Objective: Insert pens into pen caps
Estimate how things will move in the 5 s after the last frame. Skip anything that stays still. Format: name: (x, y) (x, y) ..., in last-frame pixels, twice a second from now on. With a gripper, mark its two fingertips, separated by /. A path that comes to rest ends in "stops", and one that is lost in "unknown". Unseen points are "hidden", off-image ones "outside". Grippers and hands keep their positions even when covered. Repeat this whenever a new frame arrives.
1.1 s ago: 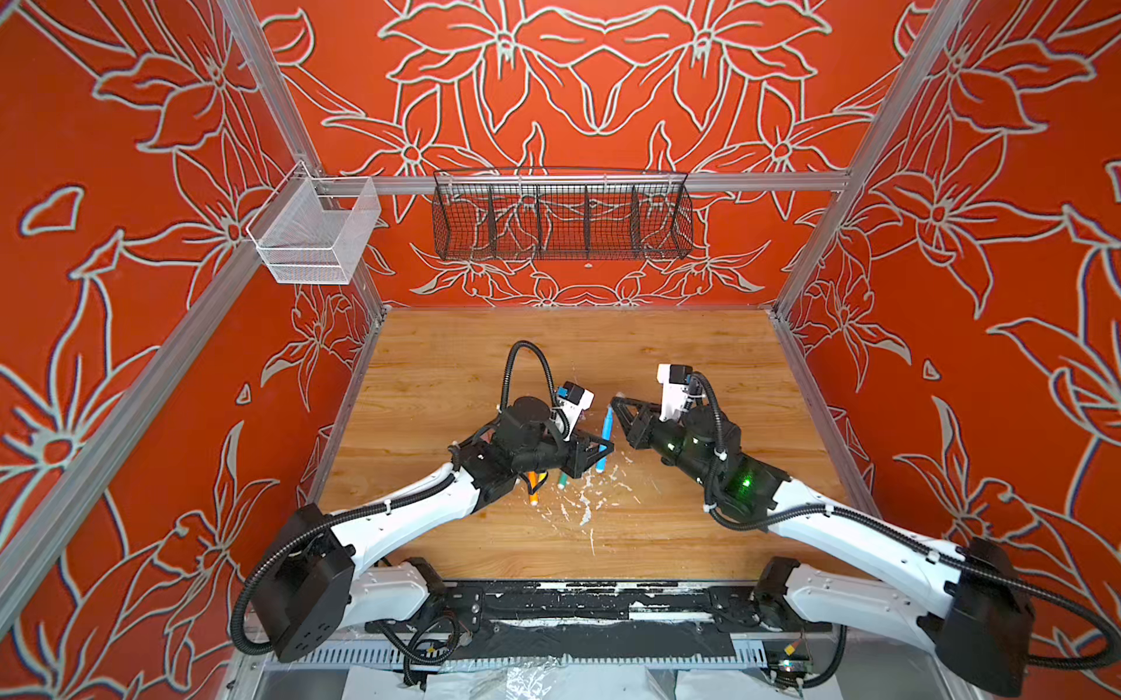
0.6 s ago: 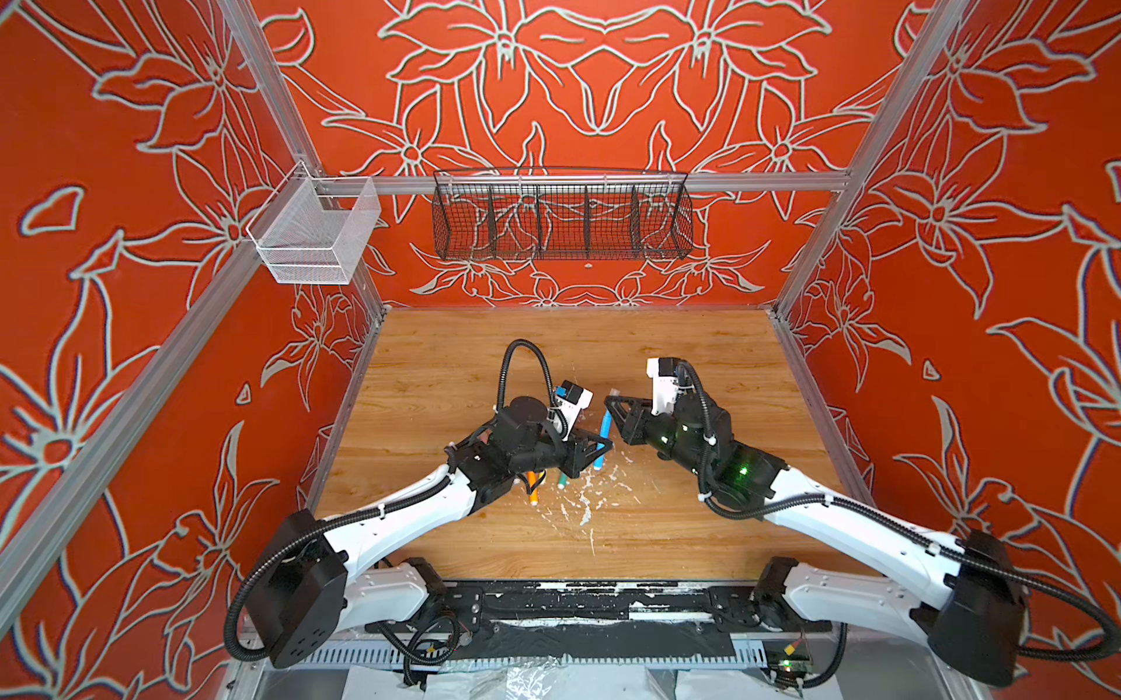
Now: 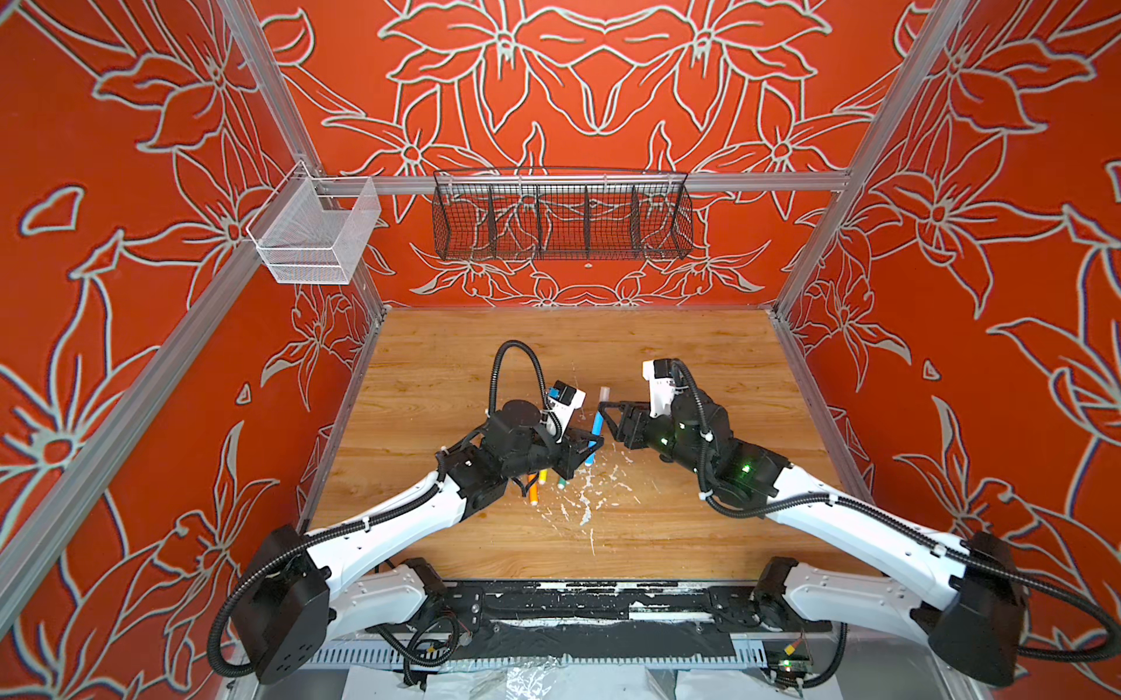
clear pen cap: (604, 397) (603, 394) (601, 395) (604, 404) (604, 401) (603, 396) (603, 397) (605, 397) (619, 387) (619, 395) (617, 421)
right gripper: (597, 406)/(609, 402) (594, 378)/(604, 374) (587, 385)/(599, 381) (589, 395)/(601, 394) (582, 411)/(604, 408) (592, 385)/(606, 383) (592, 383)/(604, 381) (593, 384)/(605, 382) (605, 371)/(616, 369) (608, 380)/(618, 378) (623, 385)/(630, 370)

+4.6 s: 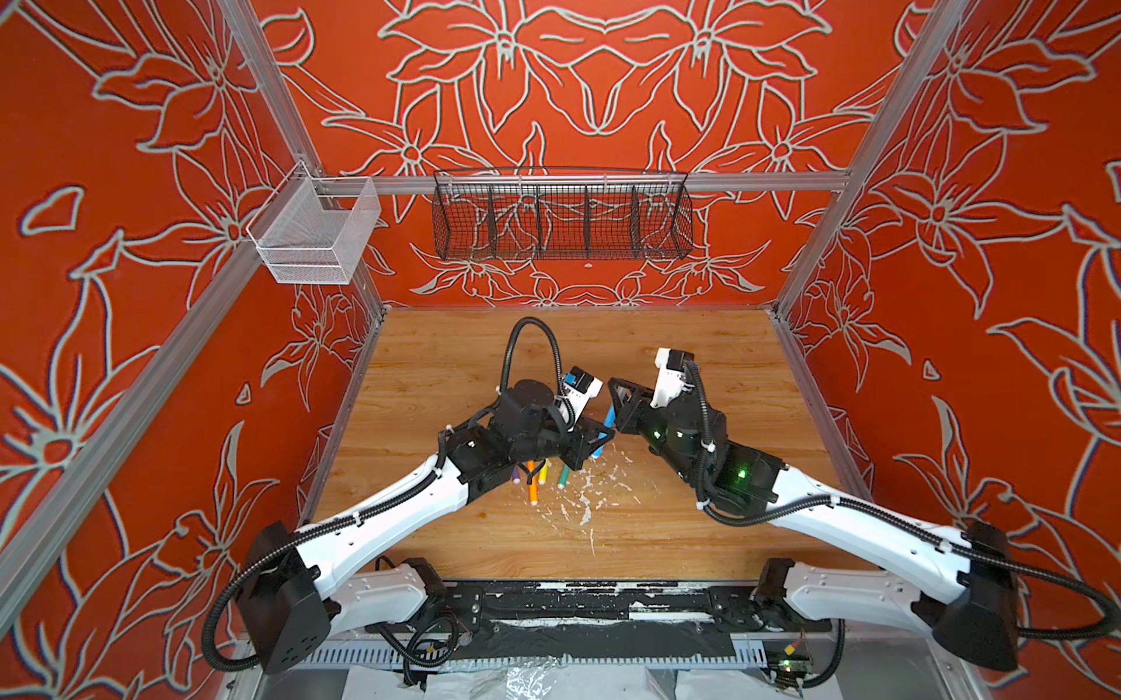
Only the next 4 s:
blue pen: (606, 430) (607, 452) (608, 469) stops
clear pen cap: (618, 397) (616, 426) (615, 450) hidden (611, 450) stops
left gripper: (615, 436)/(606, 427) (613, 463)/(602, 456) (612, 481)/(600, 477) (613, 481)/(598, 477) (564, 407)/(545, 398) (458, 427)/(429, 425) (458, 414)/(430, 416) (469, 410)/(444, 411) (469, 409)/(445, 411)
right gripper: (608, 381)/(618, 380) (626, 385)/(633, 367) (640, 395)/(644, 363) (688, 401)/(693, 375) (708, 411)/(711, 387) (711, 426)/(716, 405) (705, 430)/(713, 406) (704, 429)/(713, 404) (708, 450)/(716, 422)

